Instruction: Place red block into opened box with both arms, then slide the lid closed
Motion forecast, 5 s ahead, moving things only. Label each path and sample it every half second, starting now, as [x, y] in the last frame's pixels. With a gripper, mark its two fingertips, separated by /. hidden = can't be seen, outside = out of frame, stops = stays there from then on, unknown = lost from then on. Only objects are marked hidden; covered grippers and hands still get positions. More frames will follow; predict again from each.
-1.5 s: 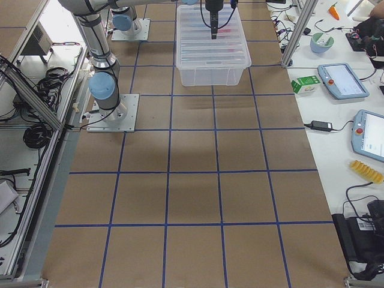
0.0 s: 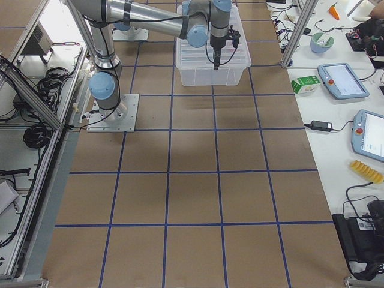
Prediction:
clear plastic box lid: [211, 37] [212, 41] [213, 45] [214, 49] [213, 53] [213, 57] stops
robot's left gripper: outside outside outside outside [207, 1]/[208, 6] [205, 9]/[207, 14] [204, 13]/[208, 18] [204, 17]/[207, 21] [205, 15]/[207, 17] outside [208, 1]/[209, 3]
robot's right gripper: [215, 58]/[215, 70] [215, 66]/[215, 77] [216, 73]/[217, 83] [217, 83]/[218, 93] [217, 91]/[218, 102] [217, 93]/[218, 104] [219, 77]/[218, 90] [215, 37]/[213, 49] [207, 30]/[203, 41] stops

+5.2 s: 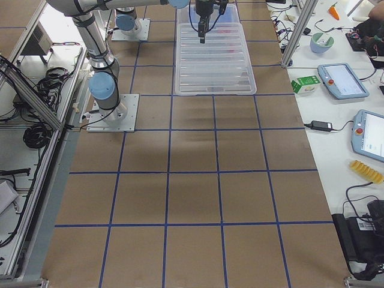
clear plastic box lid: [213, 59] [213, 59] [213, 59] [213, 59] [213, 59] [213, 59] [213, 59] [213, 59] [213, 54] [212, 47] [212, 42]
robot's left gripper: [207, 7]/[208, 10] [204, 21]/[204, 23] [199, 28]/[200, 31] [201, 28]/[202, 32] [206, 11]/[208, 18] outside/[208, 2] outside outside outside stops
robot's right gripper: [206, 32]/[203, 43] [207, 32]/[203, 43] [207, 32]/[204, 43] [207, 33]/[204, 44] [211, 41]/[208, 53] [212, 71]/[210, 85] [208, 94]/[208, 109] [206, 101]/[205, 116] [209, 97]/[208, 111] [211, 86]/[210, 99] [211, 72]/[210, 84]

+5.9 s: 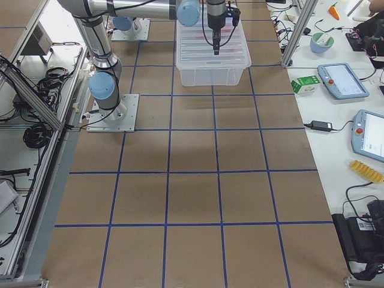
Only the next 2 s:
robot's right gripper: [217, 43]/[217, 55] [214, 26]/[213, 37] stops

